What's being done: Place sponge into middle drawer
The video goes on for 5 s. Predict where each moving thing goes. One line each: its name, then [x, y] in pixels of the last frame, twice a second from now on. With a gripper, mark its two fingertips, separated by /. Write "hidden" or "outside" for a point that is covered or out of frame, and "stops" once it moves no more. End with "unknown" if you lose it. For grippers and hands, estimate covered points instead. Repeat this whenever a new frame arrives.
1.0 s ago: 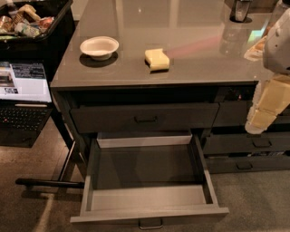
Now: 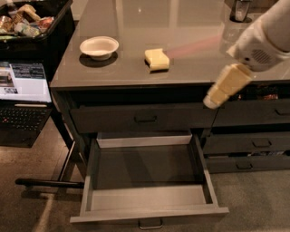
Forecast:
robot gripper: [208, 104]/[229, 52] [180, 94]/[216, 59] [159, 79]/[199, 51] [147, 65]/[187, 41] [145, 62]/[182, 40] [145, 63]/[179, 43] [143, 67]/[173, 48] [139, 70]/[168, 52] [136, 69]/[164, 51] [140, 66]/[160, 54] [145, 67]/[160, 56]

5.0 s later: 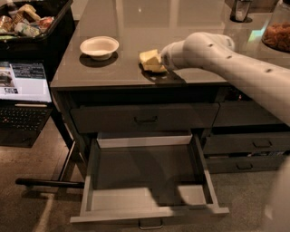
yellow sponge: [152, 61] [160, 59] [172, 67] [175, 98] [173, 135] [166, 155] [163, 158] [163, 160] [164, 166] [163, 169] [159, 169]
robot gripper: [145, 67]/[160, 56] [155, 67]/[168, 55] [168, 76]/[180, 61] [173, 107]/[183, 92] [173, 142]/[181, 129] [163, 161]/[172, 150] [159, 163]/[169, 153] [159, 166]/[169, 156] [161, 170]/[170, 161] [161, 174]/[170, 165] [157, 174]/[167, 165]

